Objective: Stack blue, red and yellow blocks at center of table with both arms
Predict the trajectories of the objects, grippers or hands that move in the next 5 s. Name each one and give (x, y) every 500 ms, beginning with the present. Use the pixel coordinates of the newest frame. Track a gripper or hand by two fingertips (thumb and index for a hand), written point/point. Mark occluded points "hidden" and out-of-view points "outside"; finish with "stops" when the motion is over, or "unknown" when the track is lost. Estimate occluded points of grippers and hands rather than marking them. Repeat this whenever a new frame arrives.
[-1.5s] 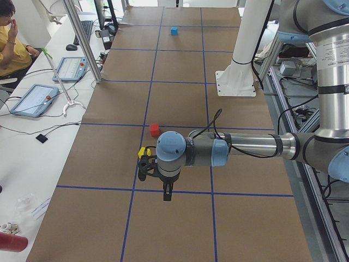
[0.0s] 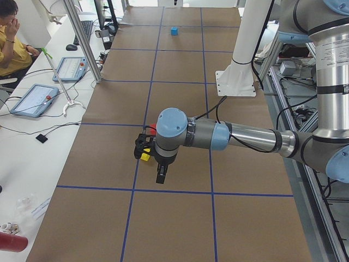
blue block: (174, 31) (174, 31) (174, 31) (174, 31) (174, 31) (174, 31) (173, 32) (169, 45) (164, 59) (163, 69) (166, 77)
hand on the left: (11, 23)/(14, 19) (17, 27)/(21, 23) (23, 30)/(27, 27) (28, 32)/(32, 30) (28, 33)/(32, 30) (33, 43)/(36, 43) (37, 51)/(39, 53) (28, 41)/(31, 40) (18, 30)/(22, 28) (13, 24)/(17, 21) (14, 25)/(16, 21)
robot's left gripper: (159, 179)/(164, 159) (152, 172)/(158, 152) (151, 171)/(157, 152) (152, 172)/(158, 152) (154, 173)/(159, 153) (154, 173)/(159, 153) (154, 174)/(160, 154) (156, 175)/(161, 155) (156, 176)/(161, 156) (157, 178)/(162, 158) (158, 180)/(162, 160)
robot's right gripper: (175, 7)/(175, 2) (174, 7)/(172, 3) (172, 13)/(173, 9) (174, 24)/(176, 20) (174, 31)/(176, 26) (174, 33)/(176, 28) (173, 35)/(174, 32) (162, 40)/(162, 38) (159, 59)/(158, 57) (164, 75)/(164, 71) (167, 82)/(167, 78)

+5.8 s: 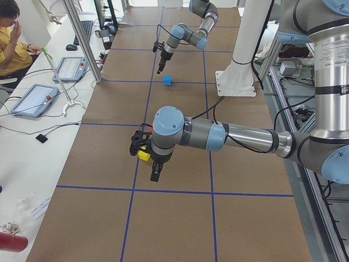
red block: (154, 130) (154, 130) (154, 130) (154, 130) (154, 130) (154, 130) (155, 113) (156, 95) (159, 83) (162, 79) (165, 74)
hand on the left: (13, 24)/(16, 20) (19, 27)/(20, 23) (25, 34)/(26, 30) (34, 46)/(36, 45) (38, 51)/(41, 52) (38, 52)/(41, 52) (28, 41)/(31, 40) (18, 29)/(20, 26) (12, 23)/(14, 18) stops
robot's left gripper: (154, 177)/(159, 157) (132, 161)/(142, 144) (135, 139)/(143, 124) (146, 133)/(148, 119) (149, 133)/(150, 121) (152, 136)/(153, 124) (153, 134)/(154, 127) (154, 110)/(156, 104) (158, 79)/(159, 74) (166, 74)/(166, 70) (164, 78)/(165, 73)
robot's right gripper: (158, 74)/(159, 67) (139, 39)/(140, 33) (144, 15)/(142, 10) (158, 5)/(156, 1) (163, 3)/outside (163, 3)/outside (163, 3)/outside (163, 3)/outside (163, 3)/outside (164, 4)/outside (167, 6)/(166, 2)

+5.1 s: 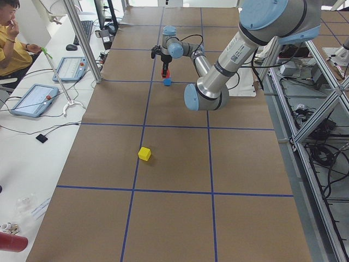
hand on the left: (11, 23)/(13, 18) (25, 32)/(30, 33) (19, 28)/(23, 26) (13, 24)/(15, 20) (36, 47)/(40, 49) (26, 33)/(29, 35) (19, 26)/(21, 25) (12, 19)/(13, 16) (8, 16)/(9, 12) stops
robot's left gripper: (164, 78)/(165, 74) (166, 78)/(167, 74) (166, 78)/(167, 73) (165, 76)/(167, 69) (158, 80)/(163, 72) (149, 114)/(157, 104) (153, 145)/(161, 132) (151, 159)/(157, 145) (141, 155)/(147, 142) (137, 156)/(145, 144) (138, 159)/(146, 147)

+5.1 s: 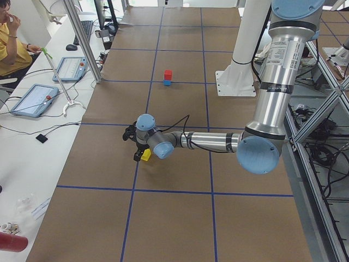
yellow block: (145, 154) (147, 129) (149, 105) (153, 84) (163, 71) (167, 68) (168, 69) hidden hidden hidden hidden
robot's left gripper: (139, 160)/(146, 148) (143, 156)/(147, 149) (140, 124)/(144, 118) (154, 85)/(156, 79) (165, 73)/(166, 68) (167, 71)/(168, 67) (167, 72)/(169, 66) (165, 69)/(168, 61) (148, 92)/(157, 83) (139, 144)/(151, 130) (150, 170)/(159, 154)

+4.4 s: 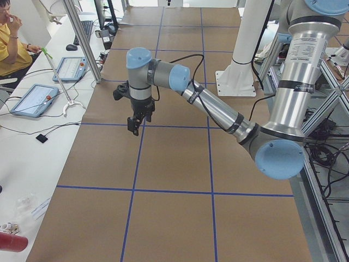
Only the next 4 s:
hand on the left: (10, 19)/(9, 15) (11, 19)/(9, 15) (11, 19)/(10, 15) (11, 19)/(10, 15) (11, 20)/(10, 16) (12, 20)/(11, 16) (19, 29)/(19, 26) (29, 42)/(31, 42) (37, 52)/(40, 54)
robot's left gripper: (137, 135)/(148, 122) (148, 169)/(158, 153) (161, 177)/(167, 158) (164, 184)/(168, 165) (169, 193)/(173, 174) (173, 192)/(175, 172) (170, 189)/(171, 169) stops

